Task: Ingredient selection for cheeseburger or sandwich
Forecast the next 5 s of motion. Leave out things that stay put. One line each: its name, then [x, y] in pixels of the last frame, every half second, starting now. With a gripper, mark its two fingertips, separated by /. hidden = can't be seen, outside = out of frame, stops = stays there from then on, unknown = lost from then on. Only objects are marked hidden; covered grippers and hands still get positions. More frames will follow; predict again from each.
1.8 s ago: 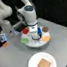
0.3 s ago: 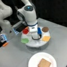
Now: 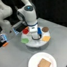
green lettuce leaf: [25, 41] [25, 41] [25, 41] [27, 42] [28, 43] [29, 43] [29, 43] stops
red tomato slice: [26, 31] [26, 31] [26, 31] [25, 33] [24, 34] [24, 35] [24, 34] [24, 34] [24, 34] [24, 34] hidden
yellow cheese slice: [46, 39] [46, 39] [46, 39] [47, 37] [47, 35] [47, 34] [48, 35] stops
brown burger patty: [45, 30] [45, 30] [45, 30] [44, 29] [42, 28] [41, 27] [42, 28] stops
bread slice: [34, 27] [34, 27] [34, 27] [33, 27] [31, 28] [30, 28] [31, 28] [31, 28] stops
gripper: [36, 39]/[35, 33] [36, 39]/[35, 33] [36, 39]/[35, 33] [37, 38]/[34, 33] [37, 38]/[34, 33] [37, 38]/[33, 33] [36, 36]/[33, 31] [35, 34]/[32, 28] [32, 31]/[30, 25] [30, 33]/[30, 26] [27, 34]/[29, 27]

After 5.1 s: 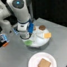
gripper: [27, 35]/[29, 27] [26, 35]/[28, 27] [24, 38]/[27, 30] [25, 43]/[28, 34] [26, 46]/[29, 37] [25, 49]/[27, 40] [25, 50]/[28, 41] [27, 50]/[30, 41] [27, 48]/[30, 40] [27, 48]/[30, 39] [28, 47]/[30, 39]

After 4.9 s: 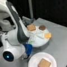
green lettuce leaf: [28, 43] [28, 43] [28, 43] [28, 43] [28, 43] [29, 43] [29, 42] [29, 42] [29, 39] [29, 36] [30, 35]
gripper: [28, 47]/[30, 39] [28, 46]/[30, 38] [27, 46]/[29, 38] [27, 46]/[29, 37] [27, 45]/[29, 37] [27, 44]/[28, 40] [28, 42]/[28, 41] [28, 41]/[28, 41] [28, 39]/[28, 39] [29, 34]/[29, 34] [30, 34]/[30, 34]

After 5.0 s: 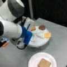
green lettuce leaf: [30, 35] [32, 41] [36, 44] [42, 50] [44, 55] [44, 58] [44, 60] [44, 62] [43, 64] [43, 65] [43, 65]
gripper: [30, 34]/[30, 34] [31, 40]/[31, 39] [35, 43]/[35, 42] [41, 49]/[42, 49] [43, 53]/[43, 53] [43, 55]/[44, 55] [43, 59]/[44, 59] [43, 61]/[44, 61] [43, 63]/[43, 62] [42, 64]/[42, 64] [43, 63]/[43, 63]

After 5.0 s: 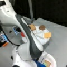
green lettuce leaf: [43, 65] [44, 64] [44, 63] stops
gripper: [43, 63]/[43, 63] [42, 64]/[43, 63] outside/[44, 61] outside/[44, 60] [38, 65]/[44, 55] [39, 55]/[46, 46] [38, 45]/[44, 38] [38, 36]/[43, 30] [37, 33]/[43, 28] [33, 32]/[39, 28] [32, 34]/[38, 30]

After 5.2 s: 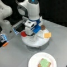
red tomato slice: [24, 34] [24, 34] [24, 34] [24, 34] [24, 34] [24, 34] [24, 34] [24, 34] [24, 34] [24, 35] [24, 35]
gripper: [32, 35]/[38, 31] [33, 37]/[38, 33] [33, 37]/[38, 32] [33, 36]/[38, 31] [33, 37]/[38, 32] [33, 37]/[38, 32] [33, 37]/[38, 32] [33, 37]/[37, 32] [34, 37]/[37, 32] [33, 37]/[36, 32] [34, 38]/[37, 32]

